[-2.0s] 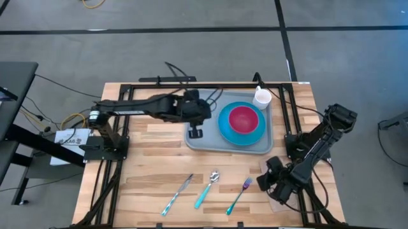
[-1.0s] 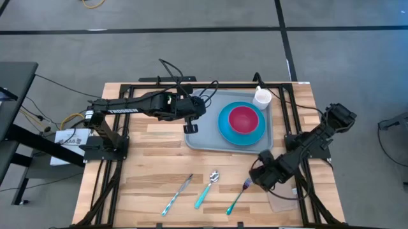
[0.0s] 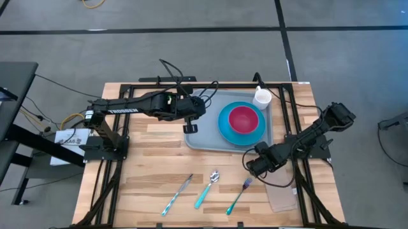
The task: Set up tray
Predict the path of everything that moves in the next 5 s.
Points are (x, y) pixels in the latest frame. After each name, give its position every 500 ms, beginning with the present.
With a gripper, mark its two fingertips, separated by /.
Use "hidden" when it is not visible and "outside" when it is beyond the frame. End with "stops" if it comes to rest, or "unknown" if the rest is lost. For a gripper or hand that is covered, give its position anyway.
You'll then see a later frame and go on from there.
pink napkin: (279, 185) (279, 185) (279, 185) (274, 188) (243, 169) (217, 139) (208, 114) (203, 110) (203, 113) (203, 115) (202, 119)
iridescent fork: (239, 196) (239, 196) (239, 196) (239, 196) (232, 194) stops
robot's left gripper: (198, 106)/(199, 109) (198, 106)/(199, 109) (198, 106)/(199, 109) (183, 100)/(184, 103) (181, 105)/(182, 108) (175, 113)/(176, 116) (172, 122)/(174, 125) stops
robot's right gripper: (261, 164)/(265, 162) (260, 165)/(264, 163) (261, 164)/(263, 163) (254, 171)/(254, 171) (229, 143)/(229, 143) (209, 112)/(209, 112) (209, 95)/(211, 93) (210, 101)/(213, 97) (198, 122)/(200, 119) (202, 127)/(204, 125) (203, 141)/(204, 138)

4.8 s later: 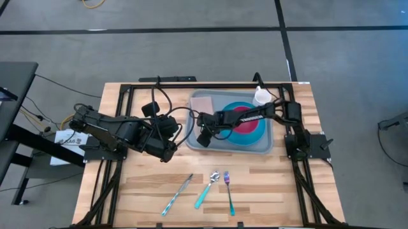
pink napkin: (203, 117) (201, 121) (200, 125) stops
robot's left gripper: (172, 120)/(174, 124) (172, 120)/(174, 124) (166, 108)/(169, 111) (165, 121)/(166, 124) (195, 116)/(196, 119) (199, 111)/(200, 113) (198, 108)/(199, 110) (202, 108)/(203, 110) (203, 106)/(204, 108) (203, 108)/(205, 110) (206, 109)/(207, 111)
robot's right gripper: (204, 135)/(205, 132) (199, 142)/(201, 139) (204, 130)/(205, 127) (236, 131)/(237, 128) (248, 141)/(248, 138) (251, 138)/(251, 134) stops

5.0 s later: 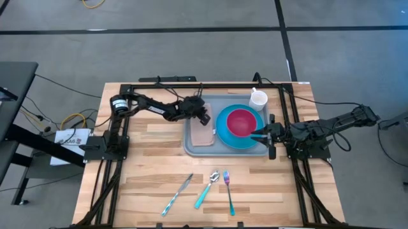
robot's left gripper: (206, 109)/(207, 111) (208, 109)/(209, 111) (204, 107)/(206, 109) (192, 149)/(192, 151) (198, 162)/(199, 164) (207, 167)/(208, 168) (212, 173)/(212, 173) (212, 183)/(212, 183) (208, 190)/(208, 190) (208, 181)/(208, 181) (208, 177)/(208, 177)
robot's right gripper: (251, 138)/(251, 134) (251, 138)/(251, 134) (251, 137)/(251, 134) (251, 136)/(251, 132) (252, 131)/(253, 127) (253, 130)/(253, 126) (248, 135)/(248, 131) (245, 138)/(245, 134) stops

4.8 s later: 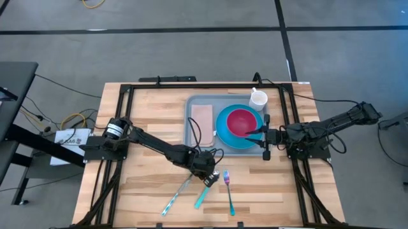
spoon with turquoise handle: (207, 189) (207, 189) (207, 189) (207, 188) (207, 187) (207, 185) (206, 175) (204, 152) (202, 122) (182, 113) (189, 121)
robot's left gripper: (209, 176)/(209, 176) (206, 178)/(206, 178) (212, 180)/(215, 186) (211, 183)/(214, 189) (210, 180)/(212, 187) (208, 179)/(209, 183) (211, 177)/(211, 177) (206, 143)/(206, 143) (207, 117)/(207, 117) (186, 108)/(186, 108) (187, 114)/(187, 114)

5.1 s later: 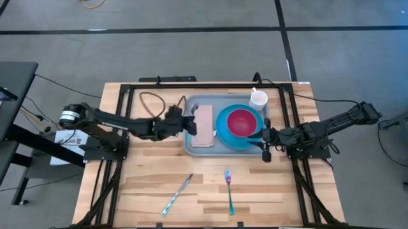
spoon with turquoise handle: (191, 123) (198, 126) stops
robot's left gripper: (195, 116)/(195, 116) (200, 120)/(200, 120) (195, 118)/(196, 118) (196, 118)/(198, 118) (206, 119)/(208, 119) (212, 147)/(213, 148) (216, 172)/(217, 174) (230, 185)/(232, 187) (230, 188)/(232, 189) (228, 186)/(230, 188) (224, 185)/(226, 186)

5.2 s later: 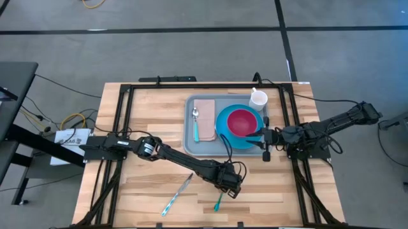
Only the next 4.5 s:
iridescent fork: (223, 190) (219, 184) (215, 165) (211, 137) (207, 120) stops
robot's left gripper: (222, 185)/(224, 186) (223, 183)/(223, 183) (209, 155)/(209, 155) (209, 118)/(209, 118) (205, 117)/(206, 117) (204, 114)/(205, 114) (203, 113)/(206, 114) (202, 120)/(205, 122) (196, 166)/(199, 168) (176, 202)/(179, 204)

